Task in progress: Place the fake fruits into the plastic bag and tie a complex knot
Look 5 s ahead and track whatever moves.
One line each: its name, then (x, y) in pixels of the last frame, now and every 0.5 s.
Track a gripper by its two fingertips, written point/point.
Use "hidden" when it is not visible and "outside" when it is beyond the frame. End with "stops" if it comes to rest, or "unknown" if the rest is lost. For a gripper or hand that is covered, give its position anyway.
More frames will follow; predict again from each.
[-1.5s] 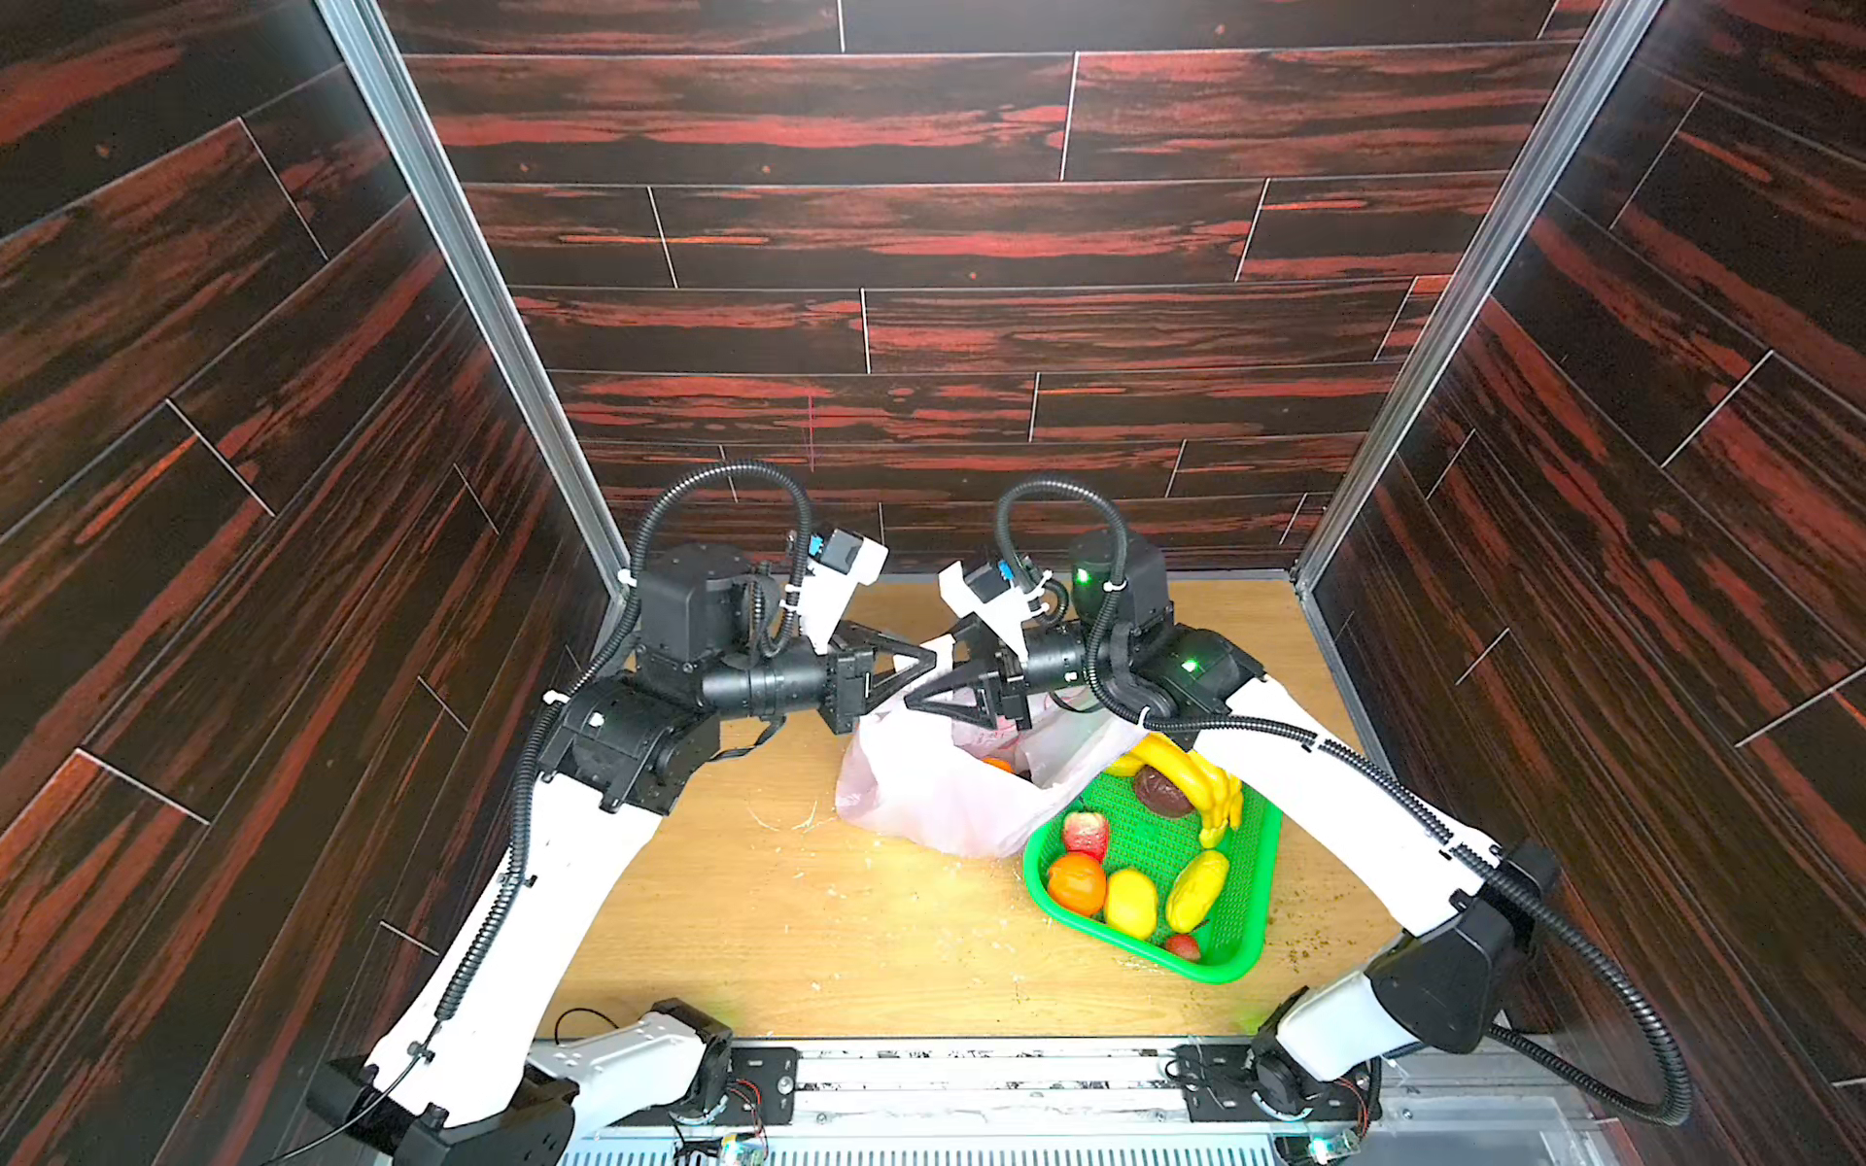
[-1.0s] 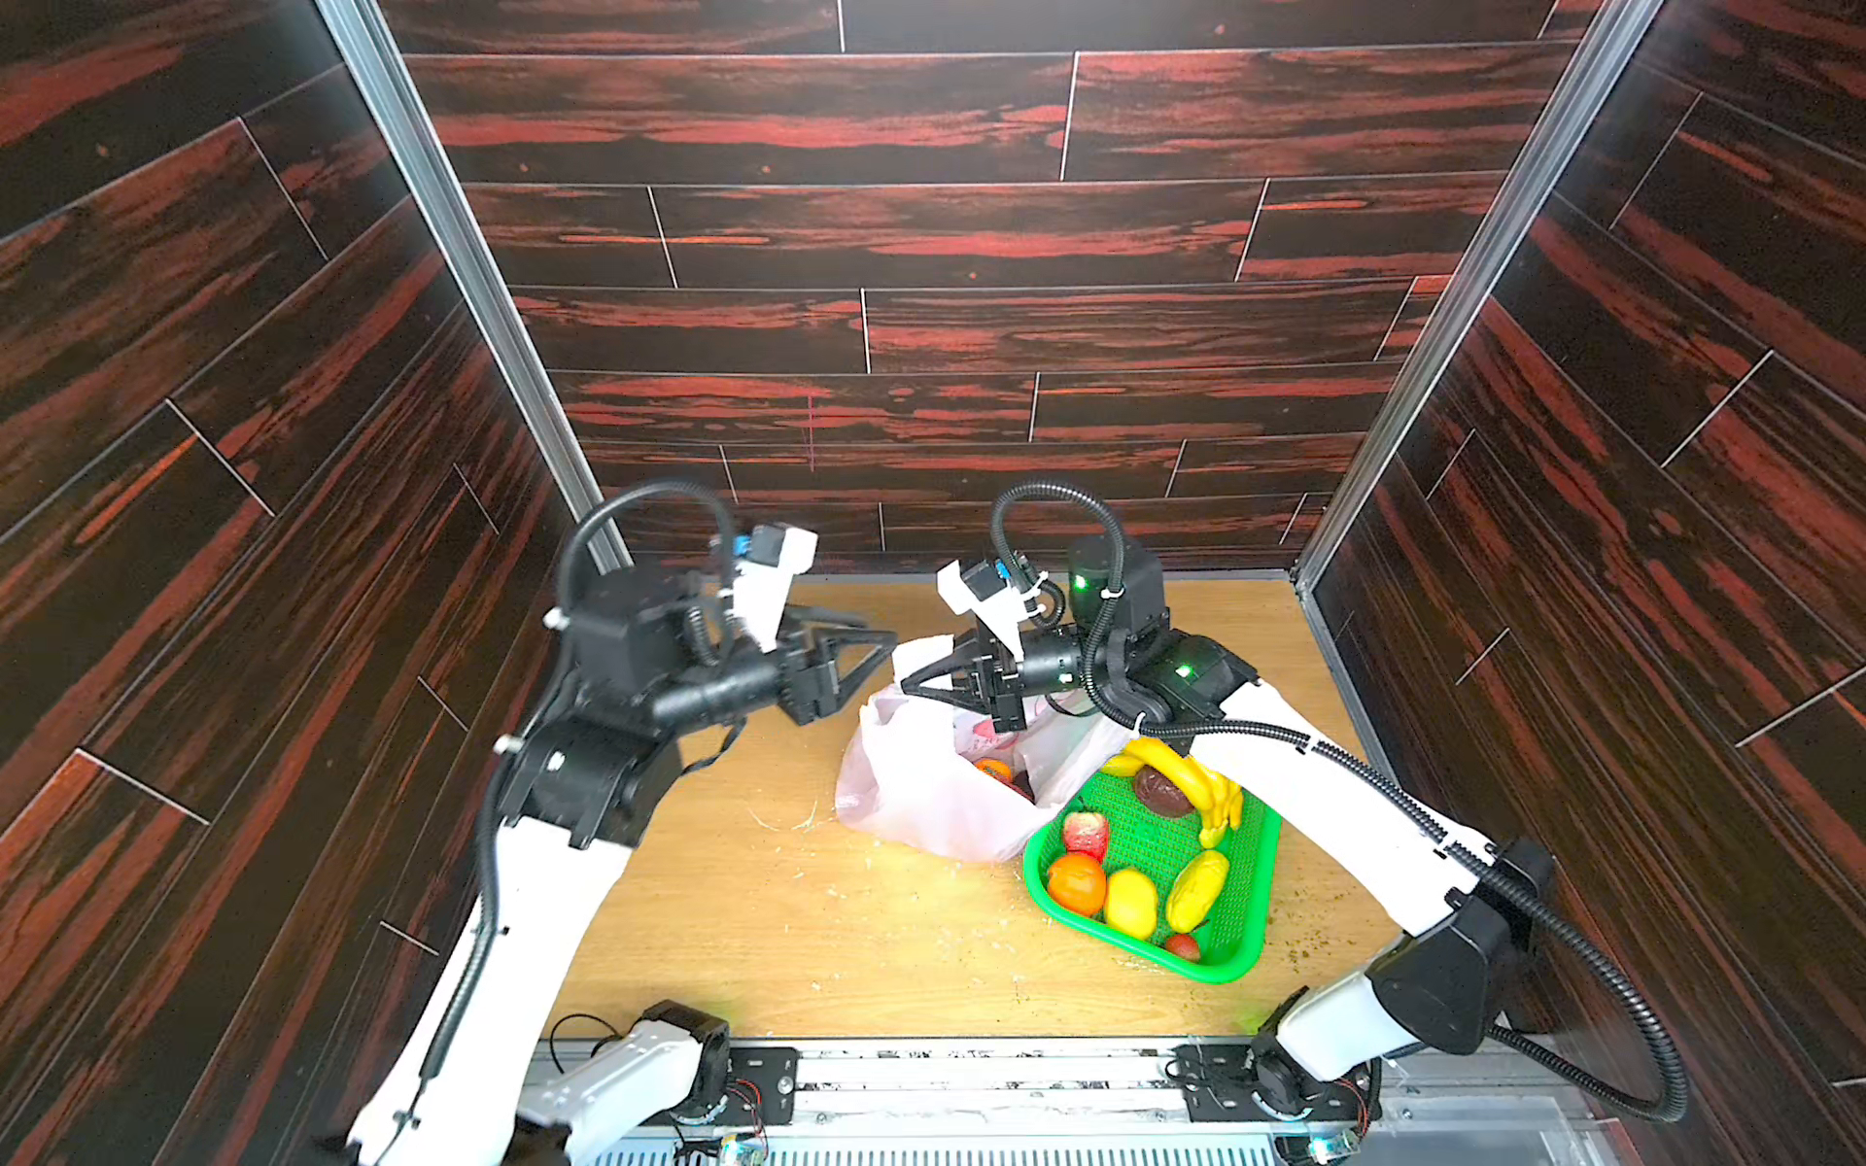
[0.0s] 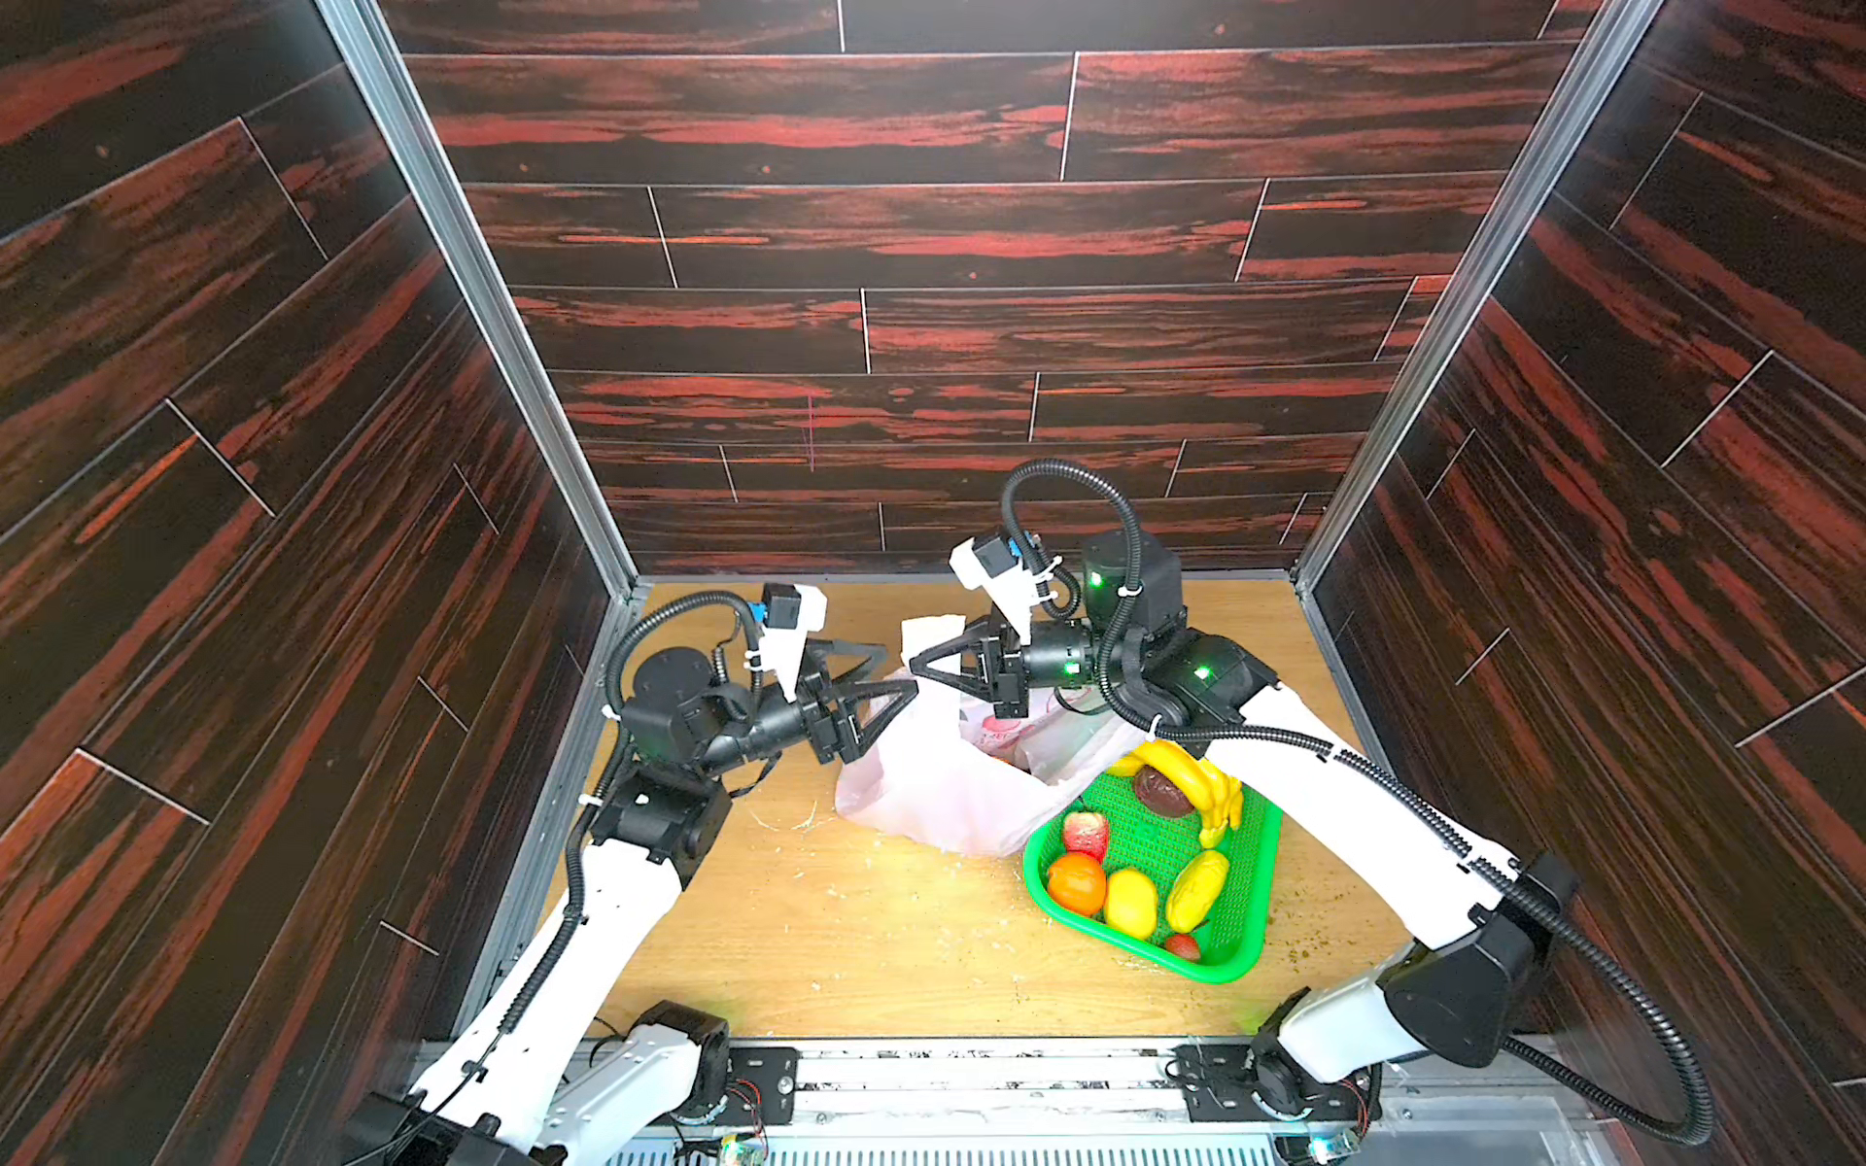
robot's left gripper: (888, 652)/(917, 687) (928, 688)/(937, 703) (935, 701)/(936, 702) (931, 701)/(938, 710) (880, 695)/(913, 731) (903, 644)/(933, 686) (943, 667)/(952, 685) (941, 725)/(946, 732) (938, 746)/(939, 747) (930, 740)/(931, 741) (925, 735)/(926, 736)
robot's right gripper: (912, 664)/(912, 663) (912, 658)/(913, 655) (938, 653)/(952, 616) (941, 635)/(942, 634) (943, 635)/(943, 634) (943, 631)/(943, 630) (943, 629)/(943, 628) (945, 622)/(945, 621) (953, 616)/(954, 614) (1117, 589)/(1146, 556) (1174, 702)/(1205, 673)

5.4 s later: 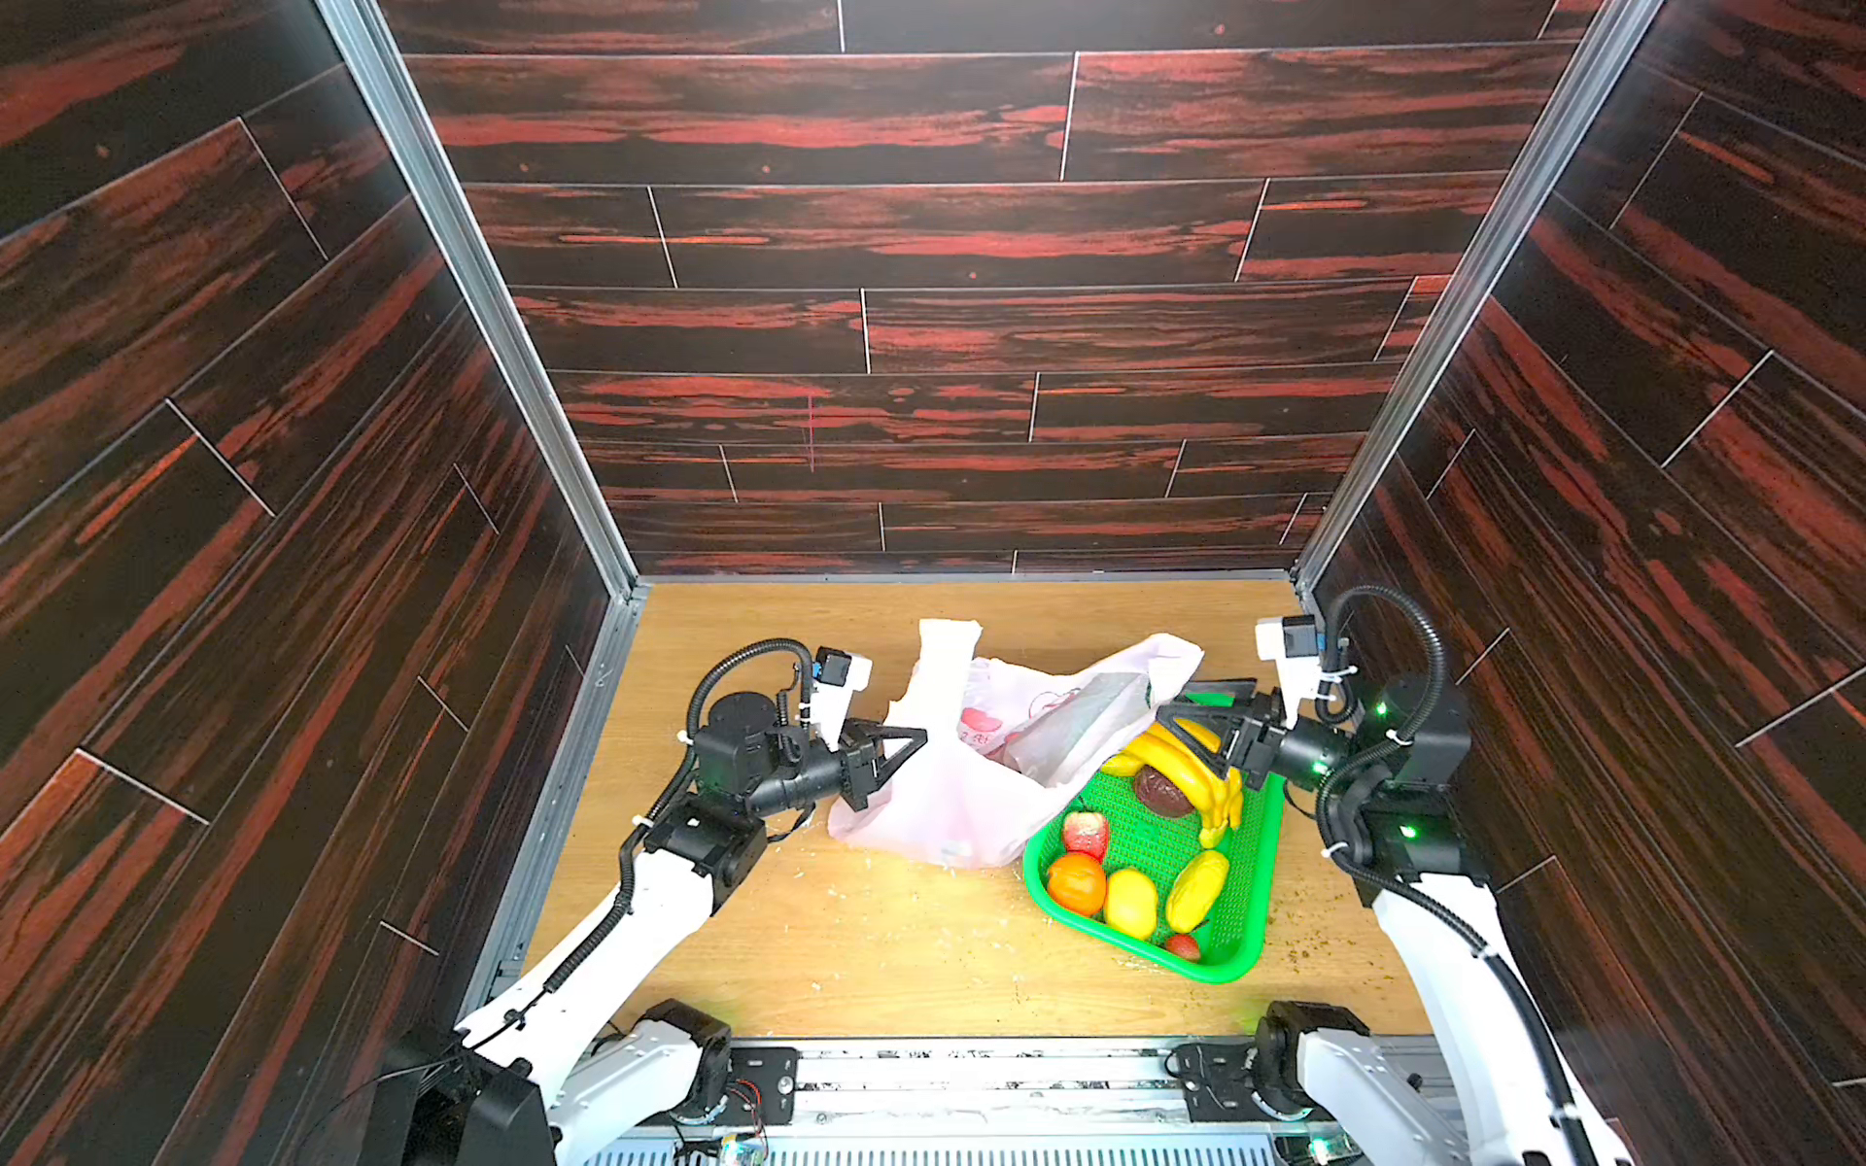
pink plastic bag: (994, 752) (984, 750) (985, 746) (983, 746) (982, 746) (976, 742) (974, 746) (970, 750) (963, 758) stops
robot's left gripper: (924, 734)/(925, 735) (918, 733)/(919, 733) (912, 730)/(913, 731) (912, 730)/(913, 731) (911, 730)/(912, 730) (889, 720)/(903, 728) (877, 732)/(894, 752) (1008, 745)/(1026, 782) (1036, 675)/(1063, 714) (1046, 673)/(1063, 697) (1032, 683)/(1033, 684)
robot's right gripper: (1159, 711)/(1168, 690) (1134, 690)/(1134, 689) (1143, 698)/(1156, 675) (1135, 696)/(1147, 672) (1112, 689)/(1115, 667) (1087, 671)/(1087, 670) (1081, 672)/(1081, 671) (1071, 682)/(1071, 681) (1059, 715)/(1059, 714) (1048, 740)/(1047, 739) (1061, 741)/(1057, 715)

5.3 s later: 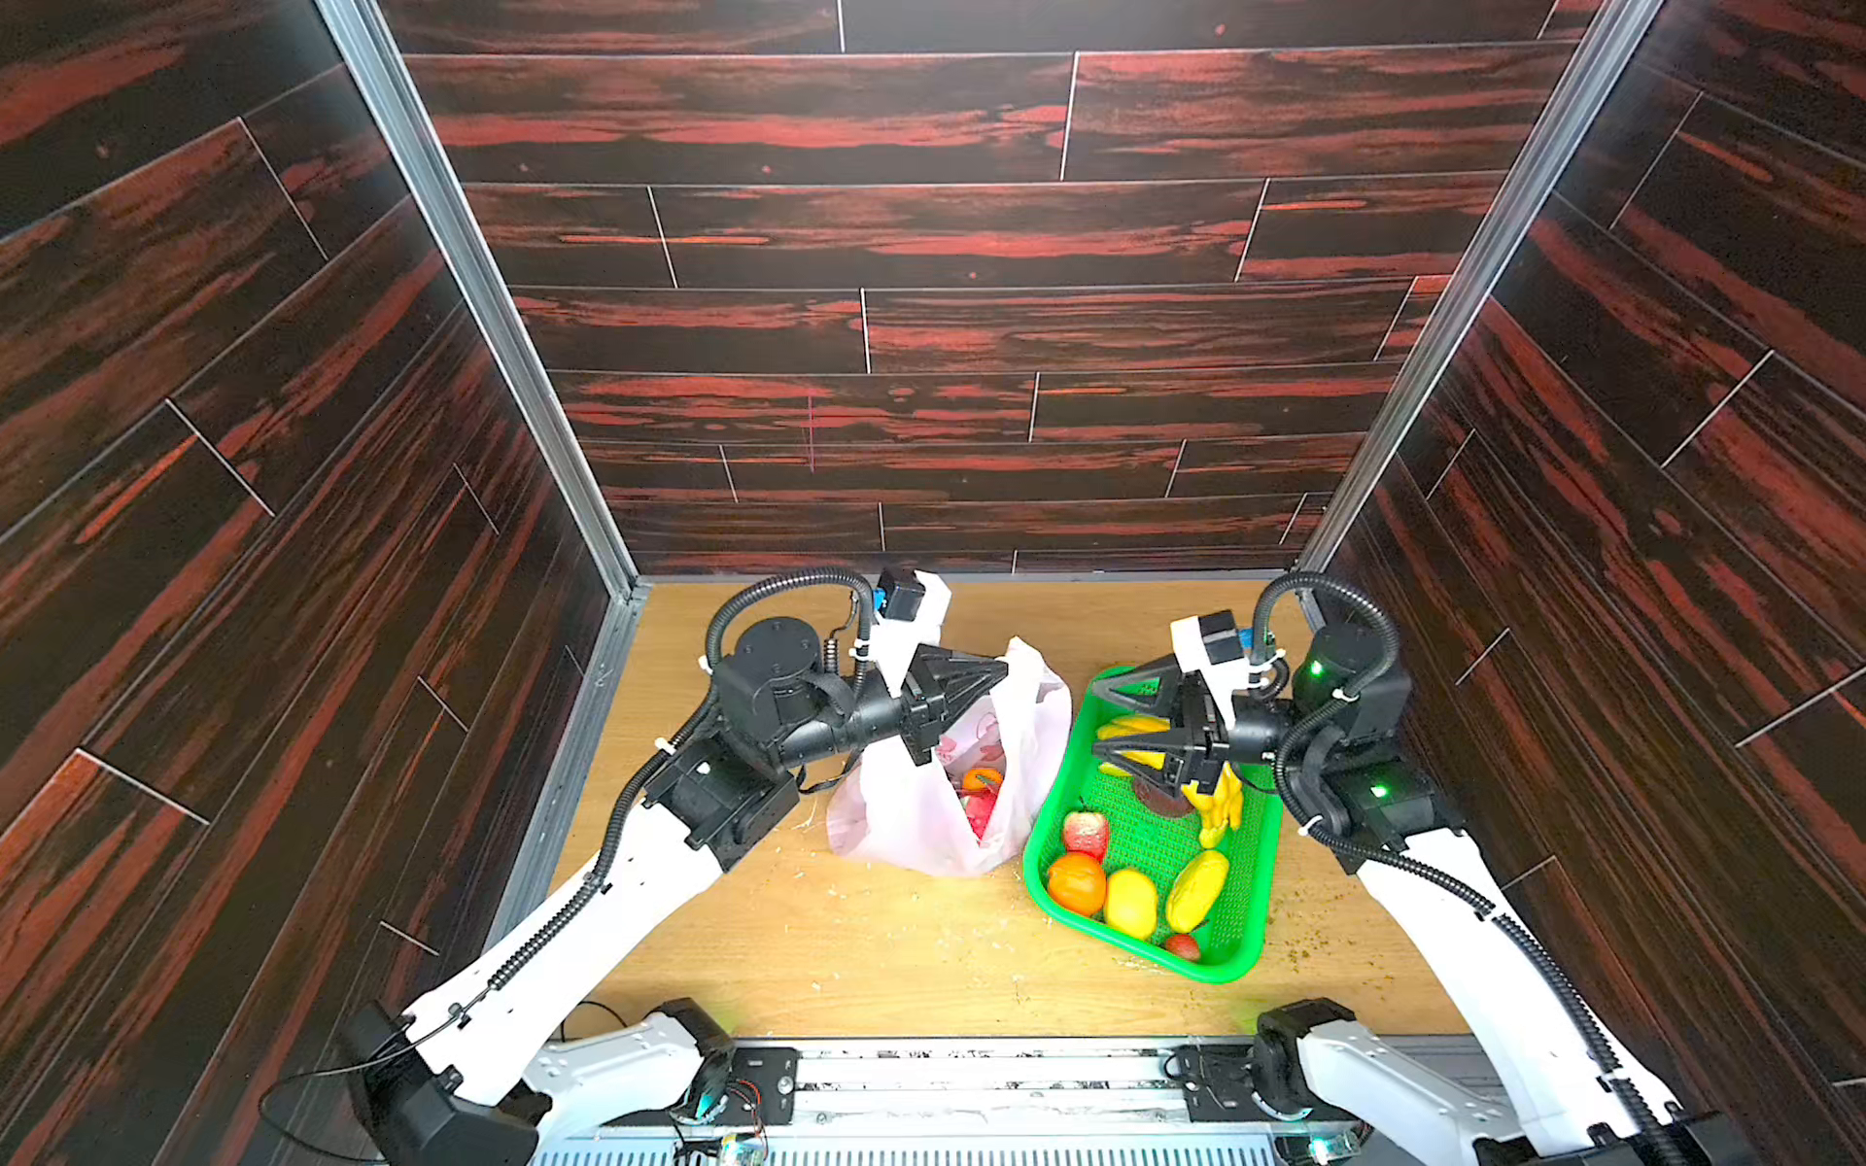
robot's left gripper: (1006, 668)/(1007, 669) (1006, 669)/(1007, 670) (998, 661)/(999, 662) (989, 647)/(990, 648) (979, 637)/(983, 640) (954, 630)/(988, 670) (1000, 650)/(1002, 653) (995, 648)/(996, 649) (989, 639)/(991, 641) (980, 632)/(981, 633) (935, 623)/(965, 651)
robot's right gripper: (1093, 745)/(1092, 690) (1037, 696)/(1034, 622) (985, 702)/(977, 666) (981, 743)/(978, 722) (979, 728)/(979, 727) (981, 736)/(980, 735) (984, 752)/(980, 732) (1025, 726)/(1028, 668) (958, 720)/(961, 681) (956, 745)/(959, 737) (974, 736)/(975, 735)

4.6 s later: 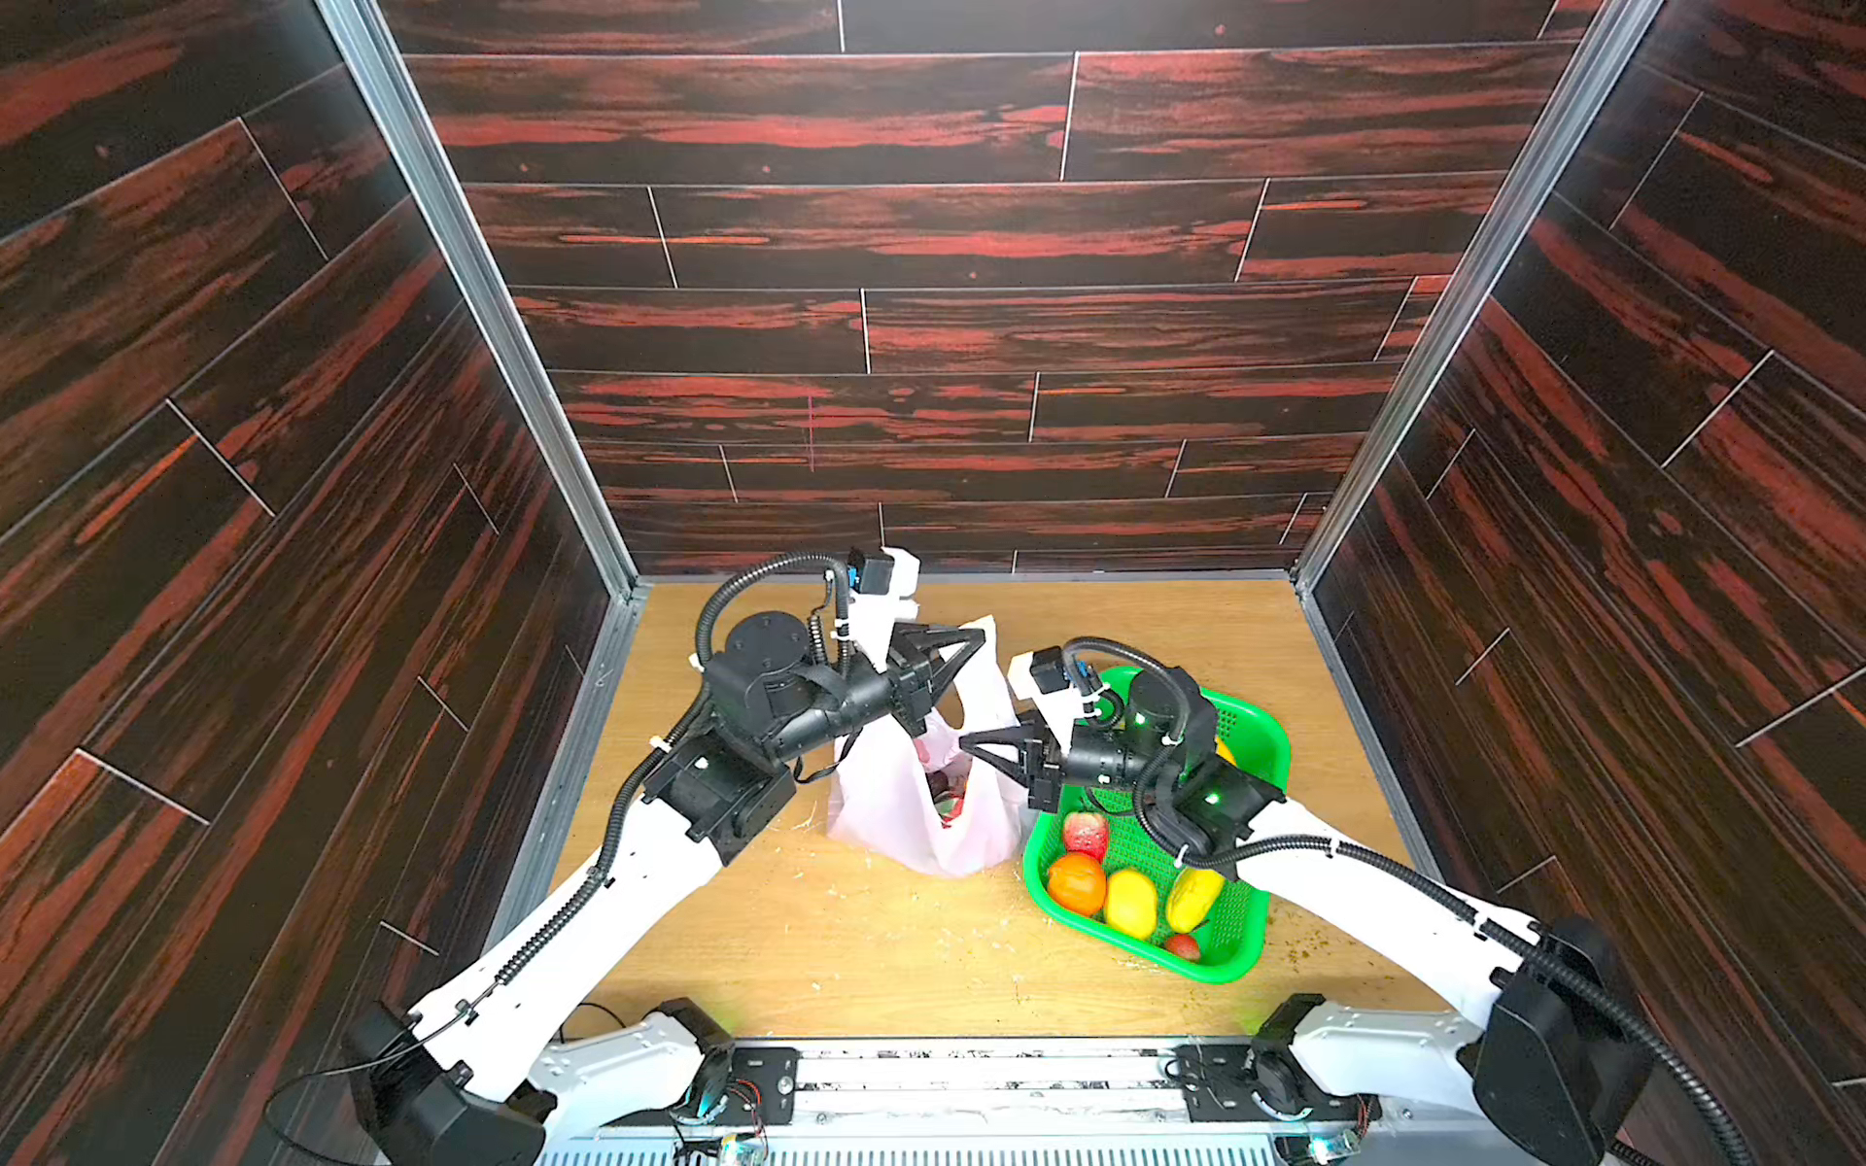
pink plastic bag: (930, 764) (932, 764) (933, 764) (933, 764) (935, 764) (936, 764) (936, 766) (953, 761) (967, 760) (970, 763) (961, 781)
robot's left gripper: (979, 632)/(981, 633) (907, 626)/(943, 660) (793, 721)/(862, 758) (816, 687)/(884, 717) (847, 655)/(894, 687) (874, 683)/(901, 709) (886, 701)/(888, 702) (867, 722)/(868, 723) (850, 717)/(852, 718) (861, 733)/(862, 734) (892, 755)/(893, 757)
robot's right gripper: (959, 742)/(960, 741) (980, 732)/(980, 731) (985, 731)/(985, 730) (985, 734)/(985, 733) (984, 735)/(985, 734) (984, 737)/(985, 736) (984, 735)/(985, 734) (1033, 711)/(1033, 710) (1072, 712)/(1072, 711) (1074, 715)/(1074, 715) (1050, 713)/(1051, 712)

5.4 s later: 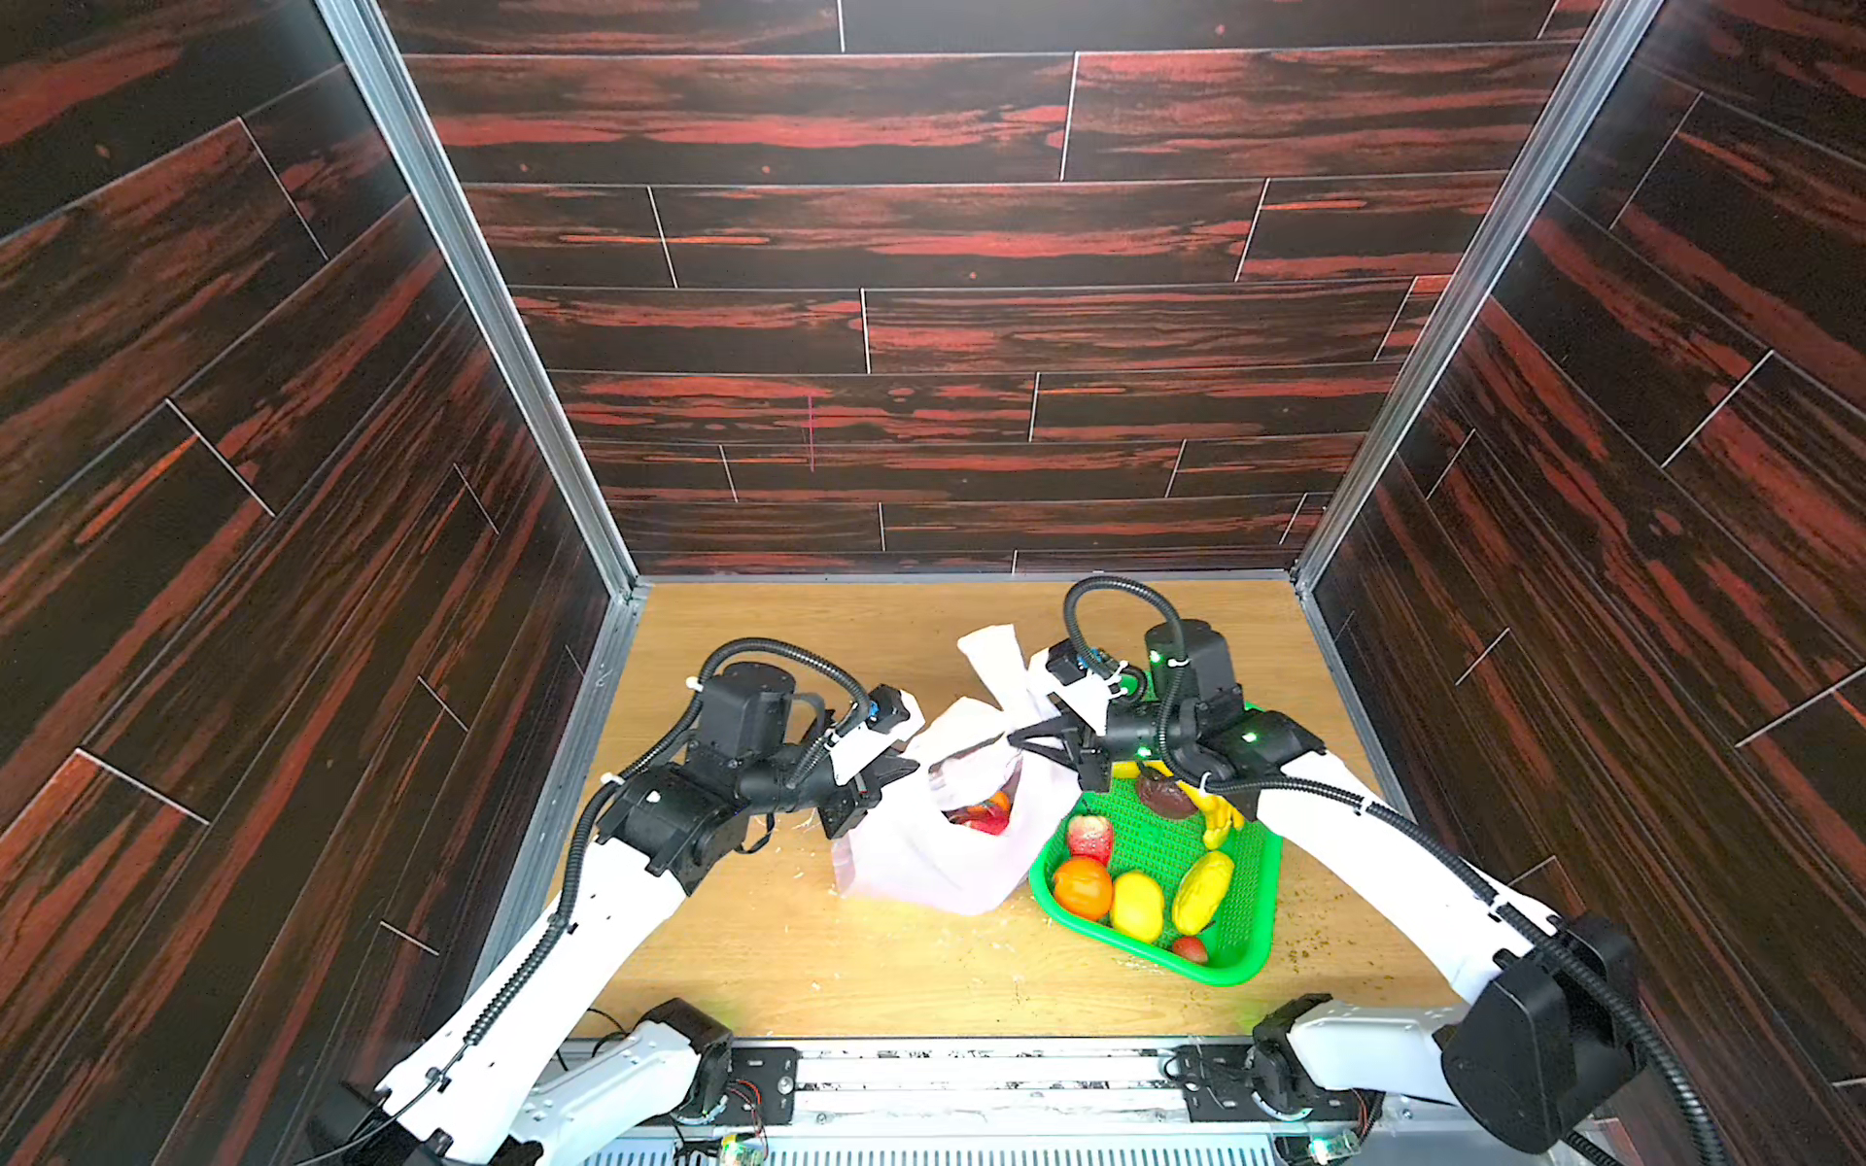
robot's left gripper: (916, 765)/(917, 767) (927, 767)/(928, 769) (925, 766)/(926, 768) (925, 765)/(926, 768) (922, 764)/(923, 766) (914, 762)/(914, 764) (909, 758)/(910, 760) (908, 757)/(909, 759) (901, 748)/(903, 750) (902, 742)/(903, 744) (885, 715)/(912, 750)
robot's right gripper: (1009, 739)/(1010, 737) (995, 754)/(996, 740) (993, 770)/(994, 734) (979, 776)/(980, 727) (969, 770)/(970, 732) (969, 766)/(969, 735) (968, 763)/(968, 734) (962, 752)/(962, 743) stops

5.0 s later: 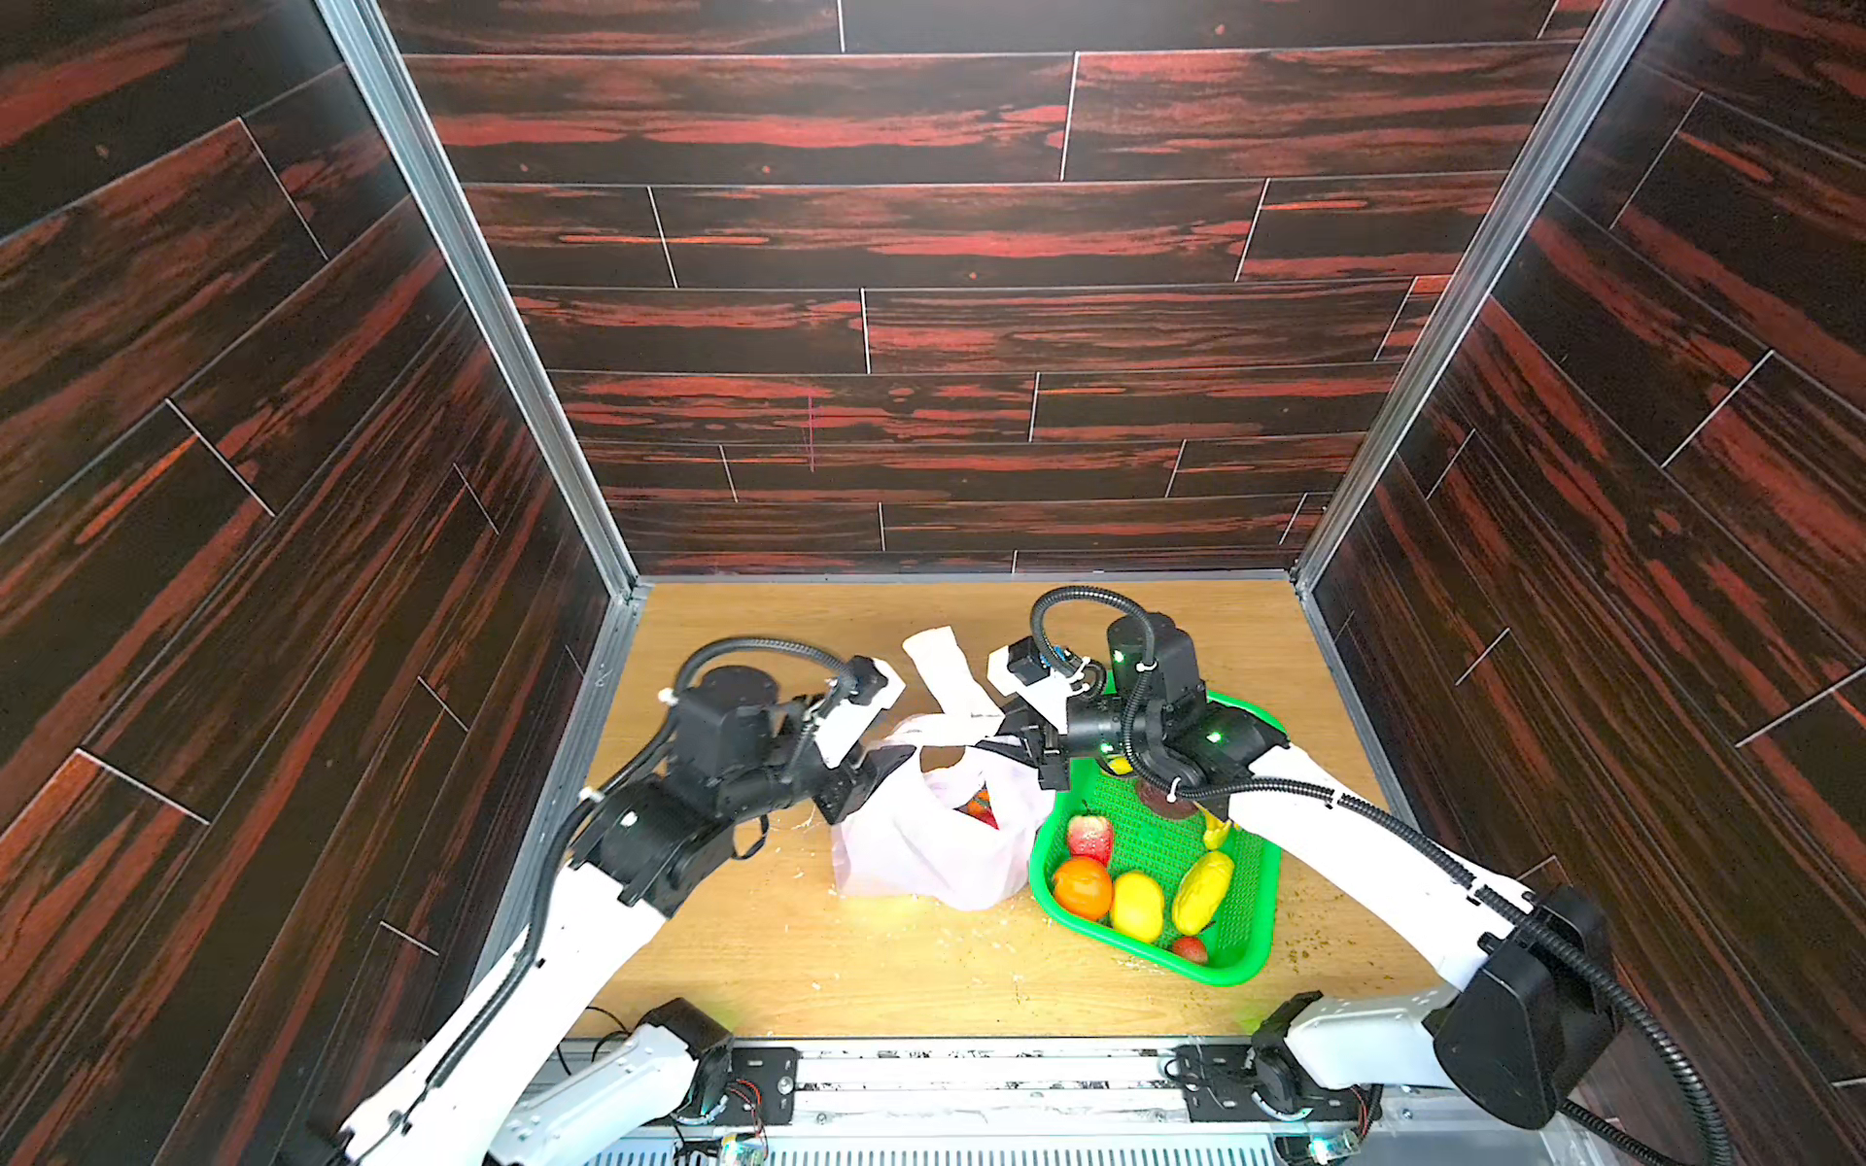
robot's left gripper: (885, 715)/(912, 750) (844, 651)/(885, 665) (921, 627)/(947, 638) (971, 658)/(983, 691) (964, 678)/(980, 722) (947, 697)/(969, 742) (937, 707)/(961, 754) (935, 721)/(955, 759) (942, 734)/(953, 756) (943, 743)/(944, 744) (937, 736)/(938, 738)
robot's right gripper: (963, 738)/(963, 736) (961, 735)/(961, 733) (960, 743)/(960, 742) (964, 748)/(964, 746) (967, 748)/(967, 747) (967, 746)/(967, 744) (968, 743)/(968, 741) (968, 741)/(968, 740) (967, 736)/(967, 734) (970, 741)/(971, 730) (1001, 773)/(1019, 717)

